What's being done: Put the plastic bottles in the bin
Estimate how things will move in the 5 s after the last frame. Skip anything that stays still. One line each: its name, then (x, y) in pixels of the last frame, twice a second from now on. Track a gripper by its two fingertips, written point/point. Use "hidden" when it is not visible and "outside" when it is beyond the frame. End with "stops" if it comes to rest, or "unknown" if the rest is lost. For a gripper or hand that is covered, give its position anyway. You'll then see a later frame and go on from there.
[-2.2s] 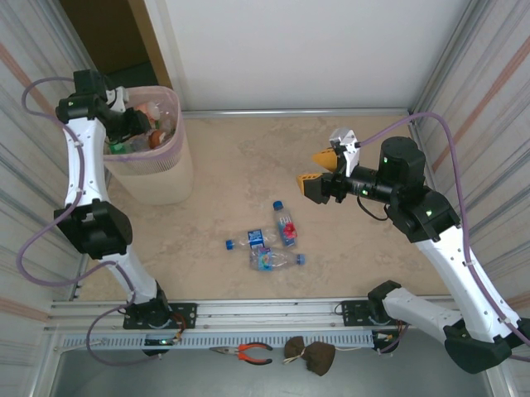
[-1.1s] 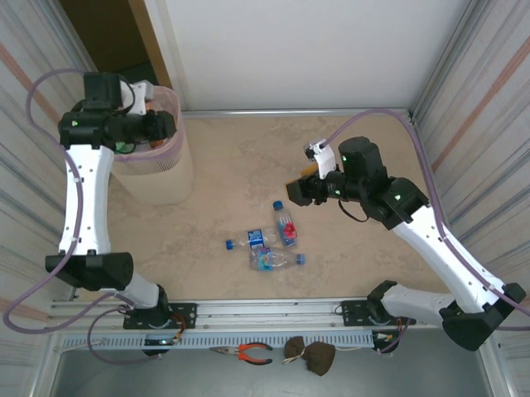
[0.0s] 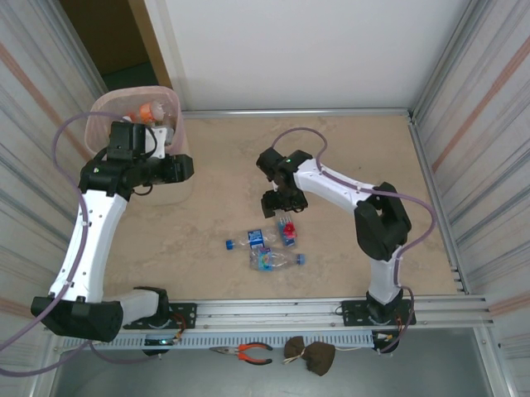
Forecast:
clear bottle with red flower label: (285, 224) (285, 224) (287, 222) (307, 203) (309, 180) (307, 171) (304, 171) (301, 171) (296, 163) (249, 129) (163, 98)
robot's left gripper: (176, 168)/(192, 166) (177, 166)/(193, 165) (177, 166)/(193, 164) (189, 151)/(202, 150) (229, 137)/(239, 146) (275, 148)/(278, 177) (306, 167)/(302, 199) (306, 176)/(302, 200) (303, 172)/(303, 195) (248, 126)/(258, 142) (151, 109)/(168, 113)
robot's right gripper: (272, 214)/(293, 209) (273, 222)/(291, 217) (278, 218)/(293, 215) (295, 192)/(310, 191) (296, 163)/(309, 159) (295, 164)/(303, 149) (293, 174)/(296, 150) (293, 172)/(297, 149) (295, 177)/(303, 143) (310, 176)/(323, 141) (303, 174)/(316, 142)

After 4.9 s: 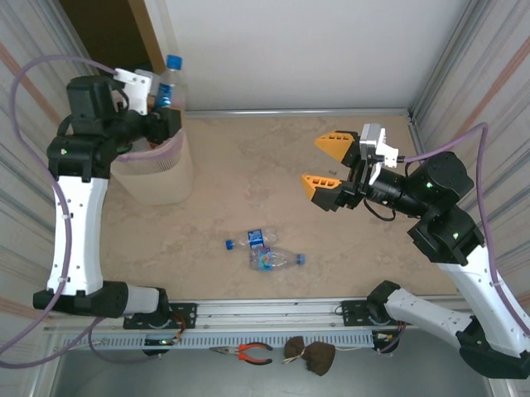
clear bottle with red flower label: (167, 96) (145, 107) (124, 118) (107, 127) (111, 131) (105, 133) (109, 131) (112, 130) (112, 129) (113, 127) (116, 124)
robot's left gripper: (165, 108)/(181, 114) (125, 116)/(143, 119) (96, 123)/(115, 127) (93, 125)/(119, 132) (91, 118)/(122, 124) (93, 120)/(105, 120) (101, 125)/(110, 125) (105, 123)/(116, 122) (105, 120)/(118, 119) (97, 136)/(104, 135) (103, 120)/(109, 119)
robot's right gripper: (305, 175)/(317, 142) (301, 176)/(315, 144) (299, 174)/(313, 146) (300, 173)/(314, 146) (301, 177)/(315, 148) (301, 177)/(314, 149) (298, 175)/(312, 148) (300, 175)/(314, 149) (302, 182)/(315, 157) (301, 185)/(315, 160) (298, 183)/(311, 160)

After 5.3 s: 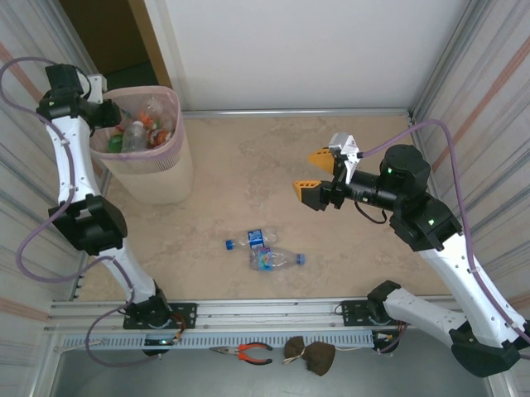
clear bottle with colourful teal and purple label: (276, 260) (276, 260) (276, 260) (276, 260) (276, 260) (276, 260) (276, 260) (276, 250) (276, 241) (276, 232) (272, 230)
robot's left gripper: (110, 116)/(117, 116) (112, 113)/(118, 112) (109, 113)/(117, 111) (128, 121)/(138, 119) (160, 140)/(169, 139) (170, 147)/(178, 146) (172, 147)/(181, 146) (174, 146)/(182, 145) (201, 144)/(210, 146) (264, 187)/(272, 201) (274, 208)/(282, 224)
robot's right gripper: (295, 182)/(309, 159) (294, 183)/(307, 160) (293, 185)/(306, 161) (287, 208)/(298, 181) (285, 250)/(288, 225) (297, 266)/(299, 244) (297, 271)/(297, 254) (297, 272)/(297, 262) (299, 250)/(298, 240) (302, 220)/(300, 211) (301, 208)/(298, 201)

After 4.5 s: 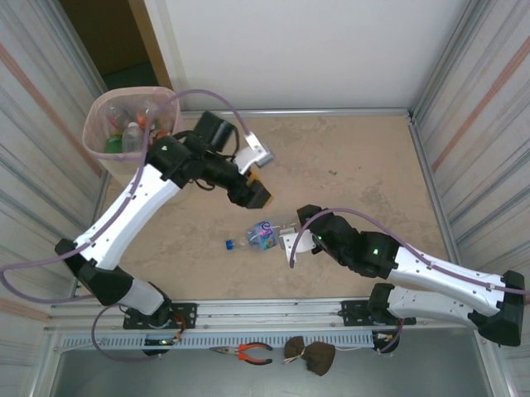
clear bottle with colourful teal and purple label: (276, 232) (272, 230) (270, 228) (269, 227) (263, 218) (242, 192) (181, 136) (150, 97) (152, 108) (153, 119) (156, 128)
robot's left gripper: (263, 186)/(271, 200) (274, 208)/(282, 224) (278, 216)/(287, 231) (281, 225)/(287, 237) (282, 224)/(286, 233) (255, 189)/(262, 198) (183, 128)/(195, 132) (152, 94)/(163, 95) (155, 112)/(165, 113) (149, 130)/(169, 135) (144, 113)/(162, 119)
robot's right gripper: (302, 220)/(300, 211) (301, 208)/(298, 201) (298, 208)/(295, 201) (298, 209)/(295, 202) (301, 213)/(295, 201) (307, 218)/(303, 199) (306, 219)/(307, 198) (303, 221)/(304, 200) stops

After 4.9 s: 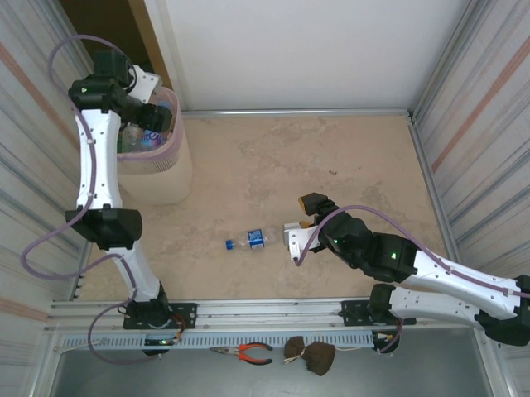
clear bottle with colourful teal and purple label: (155, 127) (158, 131) (161, 134) (162, 135) (162, 136) (162, 136) (162, 136) (162, 136) (162, 136) hidden hidden
clear bottle with blue label: (253, 240) (253, 240) (253, 240) (253, 240) (253, 240) (253, 240) (253, 240) (253, 237) (256, 205) (264, 169) (272, 144)
robot's left gripper: (143, 115)/(166, 122) (150, 122)/(157, 124) (161, 128)/(167, 130) (149, 115)/(158, 117) (153, 128)/(165, 130) (155, 136)/(168, 138) (156, 139)/(168, 141) (154, 137)/(167, 139) (158, 126)/(172, 131) (192, 118)/(203, 135) (248, 124)/(250, 155)
robot's right gripper: (301, 221)/(301, 199) (301, 221)/(301, 199) (300, 223)/(301, 201) (294, 227)/(295, 202) (276, 235)/(274, 212) (264, 243)/(259, 218) (263, 247)/(259, 227) (262, 243)/(259, 227) (263, 216)/(266, 199) (265, 183)/(273, 168) (272, 159)/(279, 144)

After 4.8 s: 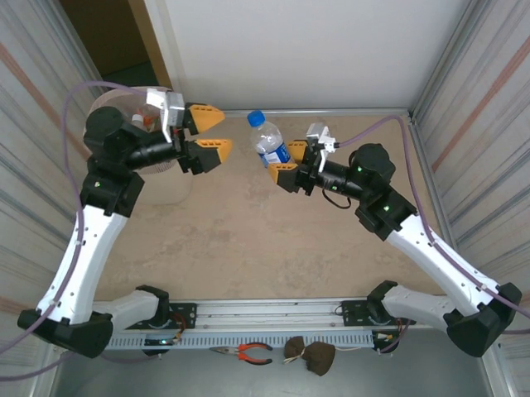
clear bottle with blue label: (271, 146) (273, 140) (274, 137) (238, 117) (157, 99) (111, 114) (106, 129) (106, 133) stops
robot's left gripper: (223, 117)/(231, 144) (269, 127)/(269, 156) (282, 135)/(281, 153) (260, 113)/(263, 130) (153, 93)/(170, 99) (96, 112)/(114, 111) (93, 126)/(109, 122) (100, 134)/(120, 128) (88, 114)/(108, 108) (114, 133)/(121, 130) (113, 122)/(122, 118)
robot's right gripper: (271, 164)/(279, 149) (273, 160)/(278, 144) (274, 160)/(278, 143) (281, 171)/(290, 144) (292, 174)/(305, 147) (294, 174)/(307, 148) (297, 177)/(310, 150) (299, 180)/(312, 153) (301, 182)/(314, 154) (302, 181)/(314, 153) (303, 177)/(319, 153)

